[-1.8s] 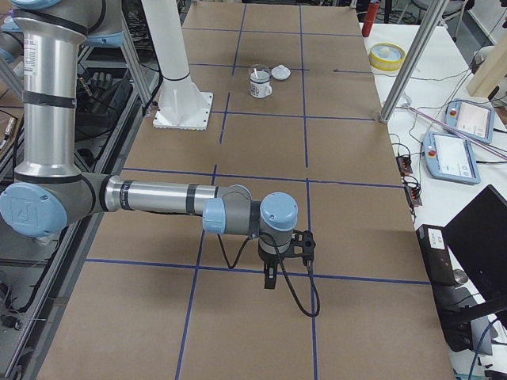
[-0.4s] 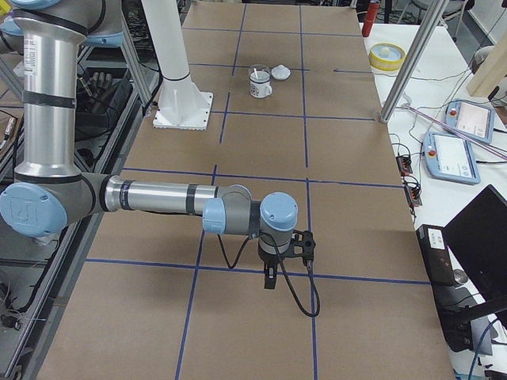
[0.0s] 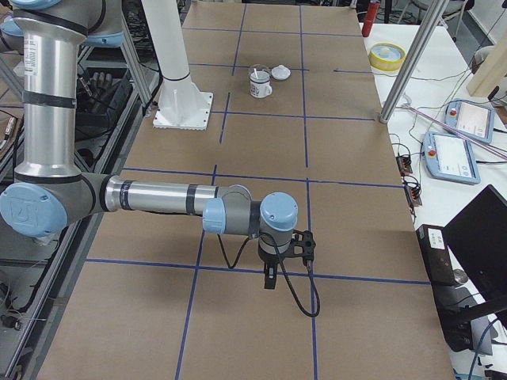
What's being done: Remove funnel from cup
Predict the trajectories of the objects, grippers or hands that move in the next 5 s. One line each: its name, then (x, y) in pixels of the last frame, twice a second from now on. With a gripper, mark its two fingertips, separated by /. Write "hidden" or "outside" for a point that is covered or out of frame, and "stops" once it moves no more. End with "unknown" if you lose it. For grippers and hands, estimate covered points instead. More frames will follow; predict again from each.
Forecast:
clear funnel: (259, 74) (259, 74) (259, 74) (259, 74) (259, 74) (259, 74) (274, 58) (289, 42) (304, 34) (319, 44) (327, 54)
robot's left gripper: outside/(293, 4) (281, 24)/(280, 31) (269, 47)/(268, 57) (264, 66)/(261, 77) (264, 76)/(262, 86) (263, 82)/(263, 84) (262, 74)/(262, 74) (282, 41)/(282, 41) (313, 34)/(313, 34) (332, 45)/(333, 45) (334, 57)/(335, 57)

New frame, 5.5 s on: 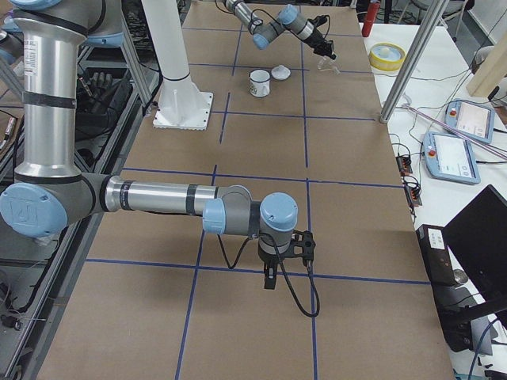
clear funnel: (327, 65) (324, 72) (322, 78) stops
robot's left gripper: (334, 63)/(335, 62) (329, 69)/(330, 69) (325, 74)/(328, 72) (318, 69)/(326, 69) (304, 57)/(310, 62) (292, 58)/(294, 66) (285, 63)/(287, 73) (279, 68)/(280, 76) stops

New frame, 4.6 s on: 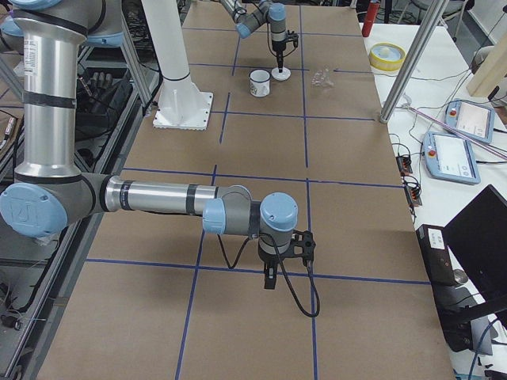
white lid with knob: (280, 73) (280, 73) (280, 73) (280, 73) (280, 73) (280, 73) (280, 69) (280, 58) (280, 47) (273, 52) (268, 60)
robot's left gripper: (280, 70)/(280, 75) (281, 69)/(282, 74) (282, 68)/(283, 73) (282, 69)/(283, 73) (282, 69)/(283, 74) (282, 69)/(283, 73) (281, 65)/(281, 68) (288, 46)/(289, 49) (283, 39)/(285, 42) (270, 53)/(272, 56) (265, 61)/(267, 65)

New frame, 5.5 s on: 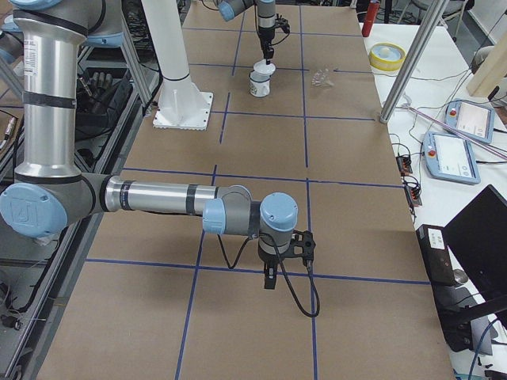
robot's left gripper: (266, 65)/(268, 68) (266, 66)/(268, 69) (266, 66)/(268, 70) (265, 68)/(266, 71) (262, 69)/(264, 73) (262, 69)/(264, 73) (262, 69)/(264, 73) (261, 67)/(264, 74) (260, 63)/(265, 73) (272, 52)/(276, 61) (295, 32)/(295, 42)

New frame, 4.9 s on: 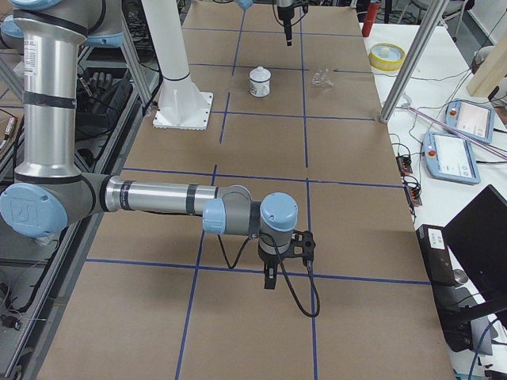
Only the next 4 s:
robot's left gripper: (289, 38)/(290, 47) (308, 19)/(307, 28) outside/(311, 8) outside/(297, 1) outside/(284, 3) outside/(284, 0) stops

